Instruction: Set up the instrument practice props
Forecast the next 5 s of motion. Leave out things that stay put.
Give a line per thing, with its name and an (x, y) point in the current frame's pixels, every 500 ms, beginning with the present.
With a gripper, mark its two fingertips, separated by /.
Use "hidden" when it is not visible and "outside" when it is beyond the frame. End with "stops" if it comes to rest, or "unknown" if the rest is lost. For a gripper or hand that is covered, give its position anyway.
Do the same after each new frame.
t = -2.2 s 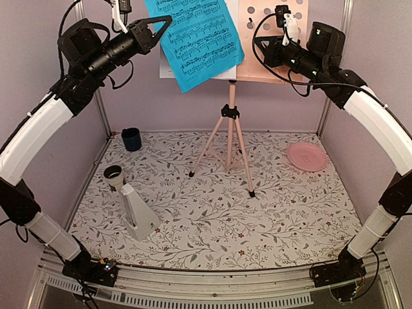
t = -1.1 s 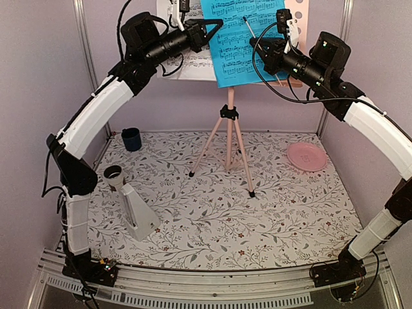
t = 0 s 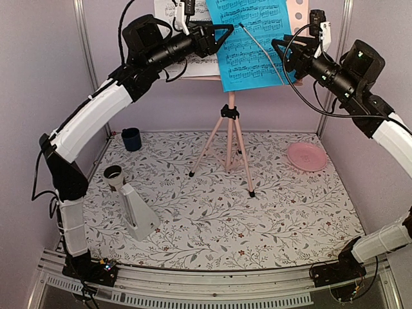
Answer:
blue sheet music: (252, 42) (253, 42) (253, 42) (255, 42) (266, 41) (270, 41) stops
robot's left gripper: (220, 25)/(232, 28) (216, 22)/(227, 24) (216, 20)/(225, 22) (217, 30)/(228, 32) (214, 31)/(226, 34) (212, 33)/(226, 36) (180, 67)/(200, 72) (140, 119)/(160, 119) (127, 150)/(148, 150) (118, 163)/(138, 162) (113, 161)/(134, 158)
robot's right gripper: (273, 42)/(285, 38) (296, 45)/(305, 45) (285, 44)/(290, 44) (289, 45)/(289, 45) (299, 49)/(300, 49) (303, 47)/(308, 48) (301, 41)/(323, 44) (288, 94)/(306, 90) (256, 152)/(270, 145) (176, 182)/(193, 171) (122, 193)/(143, 179)

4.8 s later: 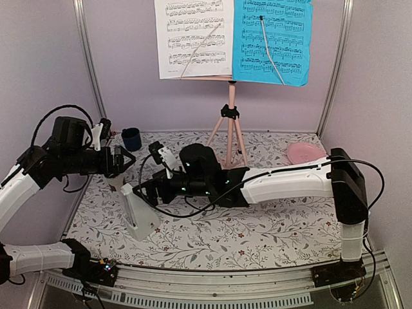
white metronome: (138, 214) (138, 214) (140, 214) (143, 215) (145, 216) (146, 215) (148, 215) (180, 215) (210, 207) (220, 212) (222, 223)
clear metronome cover: (128, 209) (128, 209) (130, 210) (134, 211) (139, 212) (140, 212) (144, 212) (178, 211) (210, 204) (220, 209) (221, 221)
robot's left gripper: (114, 162)/(135, 159) (112, 161)/(133, 158) (115, 163)/(135, 160) (125, 156)/(143, 153) (125, 157)/(143, 154) (124, 158)/(143, 156) (125, 156)/(143, 154) (132, 151)/(149, 149) (162, 167)/(175, 170) (174, 196)/(184, 206) (182, 216)/(187, 235)
robot's right gripper: (135, 190)/(155, 177) (120, 197)/(142, 184) (123, 198)/(137, 186) (151, 199)/(159, 186) (139, 197)/(150, 173) (131, 205)/(139, 185) (135, 201)/(139, 188) (171, 202)/(173, 189) (215, 189)/(213, 175) (219, 203)/(214, 189) (221, 211)/(215, 197)

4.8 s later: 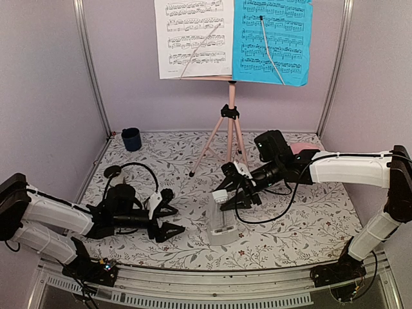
white metronome: (222, 219) (220, 233) (220, 235) (221, 235) (221, 236) (222, 235) (220, 228) (216, 209) (214, 199) (210, 201) (208, 201)
clear metronome cover: (222, 216) (220, 230) (220, 233) (220, 233) (220, 233) (220, 233) (219, 225) (213, 206) (208, 194) (203, 196) (200, 197)
robot's left gripper: (178, 212)/(185, 230) (191, 223)/(193, 245) (199, 225)/(201, 252) (201, 224)/(205, 250) (203, 226)/(206, 250) (204, 229)/(206, 245) (199, 220)/(203, 241) (173, 189)/(191, 211) (169, 184)/(189, 203) (174, 191)/(192, 210) (185, 191)/(203, 209)
robot's right gripper: (221, 208)/(215, 194) (217, 225)/(210, 210) (218, 228)/(210, 212) (218, 228)/(210, 212) (218, 230)/(209, 214) (218, 231)/(209, 215) (215, 225)/(208, 209) (207, 196)/(209, 180) (200, 178)/(210, 169) (198, 184)/(210, 175) (196, 176)/(220, 159)

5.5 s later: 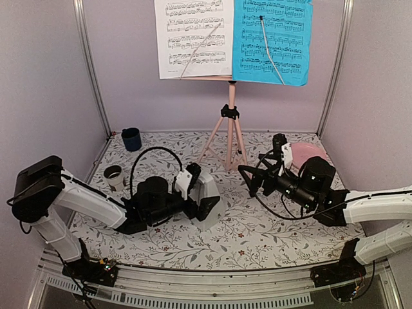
white metronome: (207, 201) (208, 202) (212, 184) (210, 173) (207, 164) (207, 163) (208, 165) (208, 166) (208, 164) stops
clear metronome cover: (199, 197) (200, 198) (204, 180) (203, 169) (200, 160) (200, 159) (201, 161) (201, 162) (201, 160) stops
robot's left gripper: (200, 182)/(219, 198) (204, 185)/(218, 196) (211, 170)/(227, 185) (208, 157)/(226, 171) (202, 147)/(222, 160) (202, 147)/(222, 161) (203, 151)/(222, 166) (202, 150)/(222, 164) (203, 148)/(222, 163) stops
robot's right gripper: (239, 168)/(259, 157) (243, 181)/(261, 174) (238, 187)/(248, 183) (220, 189)/(228, 184) (219, 185)/(224, 183) (213, 188)/(221, 181) (219, 183)/(222, 181) (217, 184)/(221, 182) (219, 187)/(221, 185) (220, 185)/(221, 185) (223, 181)/(223, 181)

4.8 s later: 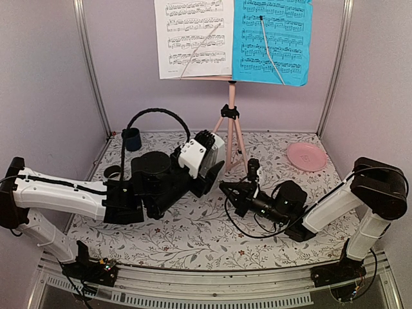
white metronome: (208, 162) (207, 163) (207, 164) (207, 164) (208, 166) (208, 166) (208, 166) (208, 166) (209, 170) (211, 174) (215, 191)
clear metronome cover: (201, 158) (200, 159) (200, 160) (200, 160) (201, 162) (201, 162) (201, 162) (201, 162) (202, 166) (203, 170) (207, 187)
robot's left gripper: (202, 147)/(222, 162) (202, 146)/(222, 161) (203, 148)/(222, 164) (202, 149)/(221, 165) (202, 150)/(221, 166) (202, 150)/(221, 166) (202, 150)/(221, 167) (203, 149)/(222, 166) (203, 150)/(222, 169) (205, 155)/(223, 172) (211, 172)/(224, 186)
robot's right gripper: (221, 184)/(221, 184) (223, 181)/(223, 181) (223, 177)/(225, 175) (218, 180)/(223, 176) (216, 185)/(222, 181) (217, 185)/(221, 183) (218, 184)/(219, 183) (222, 181)/(222, 181) (228, 176)/(228, 176) (233, 186)/(235, 187) (246, 190)/(255, 185)

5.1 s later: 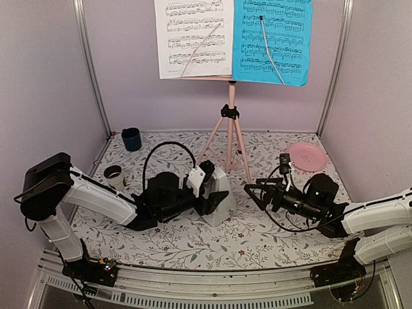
white metronome: (217, 198) (219, 204) (219, 207) stops
clear metronome cover: (209, 194) (211, 200) (211, 202) (210, 203) (210, 203) (209, 203) (198, 203) (176, 203) (174, 211) (171, 207) (171, 207)
robot's left gripper: (213, 178)/(226, 191) (217, 185)/(229, 198) (215, 180)/(230, 198) (214, 182)/(223, 192) (211, 183)/(218, 192) (207, 184)/(214, 194) (195, 174)/(202, 184) (174, 178)/(184, 183) (176, 190)/(185, 194) (175, 190)/(187, 195) (183, 182)/(194, 187)
robot's right gripper: (246, 186)/(258, 180) (236, 175)/(249, 169) (229, 183)/(243, 176) (222, 181)/(235, 177) (220, 181)/(233, 179) (221, 180)/(234, 177) (221, 181)/(234, 176) (221, 181)/(233, 175) (225, 183)/(237, 175) (236, 199)/(248, 190) (238, 217)/(244, 215)

